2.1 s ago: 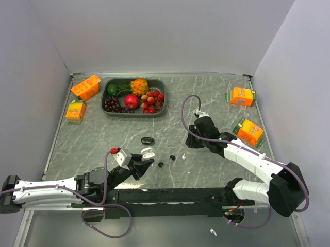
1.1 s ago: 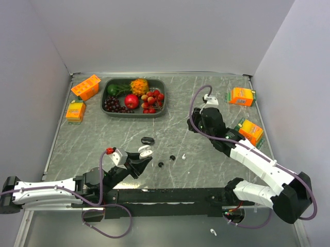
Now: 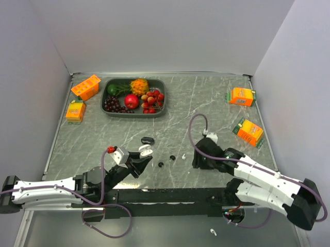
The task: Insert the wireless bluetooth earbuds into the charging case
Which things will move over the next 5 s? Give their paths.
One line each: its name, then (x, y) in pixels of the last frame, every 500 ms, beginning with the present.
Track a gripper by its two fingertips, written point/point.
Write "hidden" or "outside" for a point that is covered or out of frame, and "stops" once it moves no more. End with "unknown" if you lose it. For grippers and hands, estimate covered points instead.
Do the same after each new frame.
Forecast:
white earbud: (213, 232) (213, 232) (213, 232) (213, 232) (213, 232) (213, 232) (213, 232) (213, 232) (208, 227) hidden hidden
robot's right gripper: (193, 164)/(201, 164) (194, 186)/(208, 185) (203, 211)/(218, 207) (209, 225)/(220, 221) (208, 230)/(217, 226) (210, 230)/(217, 227) (209, 232)/(215, 229) (211, 232)/(214, 231) (208, 228)/(210, 226) (179, 180)/(182, 179) (176, 137)/(178, 136)

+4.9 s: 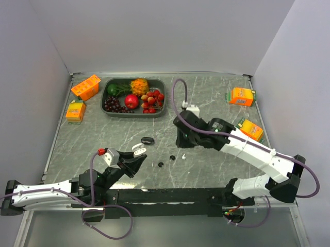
white charging case: (139, 149) (146, 148) (151, 147) (150, 145) (148, 144) (147, 142) (145, 140) (147, 140) (148, 140) (150, 140) (152, 143)
white earbud: hidden hidden hidden hidden hidden hidden (181, 126) hidden hidden hidden (169, 136)
robot's left gripper: (143, 151)/(146, 154) (149, 150)/(152, 153) (155, 148)/(158, 152) (155, 143)/(158, 147) (154, 140)/(156, 145) (153, 142)/(155, 147) (150, 141)/(152, 146) (150, 141)/(153, 146) (152, 142)/(154, 147) (154, 142)/(157, 147) (156, 144)/(158, 149)
robot's right gripper: (177, 143)/(180, 143) (170, 128)/(172, 128) (172, 129)/(175, 129) (173, 128)/(175, 127) (174, 124)/(177, 123) (174, 125)/(176, 124) (182, 124)/(184, 125) (183, 127)/(185, 128) (185, 125)/(187, 126) (182, 128)/(185, 127) (170, 133)/(172, 131)

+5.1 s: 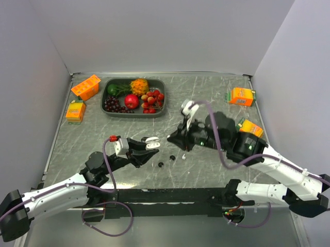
white earbud: (169, 136) (163, 141) (159, 143) (156, 143) hidden hidden hidden hidden hidden (159, 140) (159, 140)
robot's right gripper: (168, 138)/(169, 136) (162, 140)/(163, 138) (158, 142)/(160, 140) (156, 140)/(157, 138) (154, 141)/(155, 140) (152, 142)/(153, 140) (152, 142)/(154, 140) (150, 144)/(155, 138) (149, 142)/(157, 133) (164, 138)/(164, 138) (159, 146)/(159, 146)

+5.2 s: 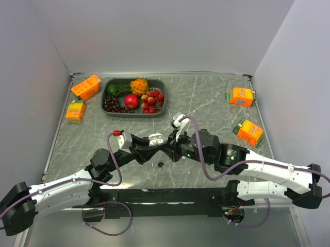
robot's right gripper: (158, 146)/(158, 146) (156, 145)/(156, 145) (154, 142)/(154, 142) (154, 142)/(154, 142) (155, 142)/(155, 142) (157, 141)/(160, 139) (157, 141)/(165, 136) (157, 140)/(165, 135) (158, 137)/(164, 133) (157, 138)/(161, 135) (159, 136)/(161, 135)

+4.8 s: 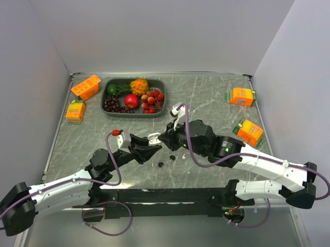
robot's right gripper: (159, 136)/(160, 135) (161, 136)/(163, 135) (165, 133)/(166, 132) (161, 136)/(162, 134) (161, 139)/(162, 137) (160, 141)/(161, 139) (158, 143)/(158, 141) (158, 141)/(159, 139) (157, 143)/(158, 141) (157, 143)/(158, 141) (156, 145)/(159, 139)

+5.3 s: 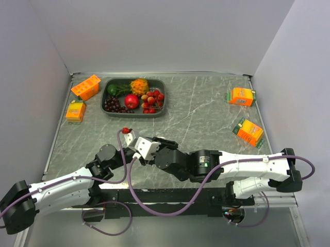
white charging case: (159, 143) (157, 139) (153, 137) (148, 138) (145, 138) (144, 138) (144, 139) (142, 140) stops
white earbud: hidden (181, 199) (183, 199) (184, 199) (184, 199) (184, 199) (184, 199) (184, 199) (183, 200) (180, 196) (177, 169)
robot's left gripper: (162, 145)/(164, 150) (161, 144)/(164, 148) (155, 139)/(158, 143) (151, 141)/(154, 144) (149, 141)/(151, 145) (148, 141)/(151, 144) (147, 142)/(150, 146) stops
robot's right gripper: (156, 146)/(159, 138) (157, 145)/(162, 135) (189, 125)/(198, 122) (181, 159)/(190, 157) (180, 164)/(187, 164) (182, 185)/(190, 185) (181, 193)/(190, 193) (181, 197)/(188, 197) (181, 199)/(186, 199) (181, 196)/(183, 196) (179, 166)/(180, 166)

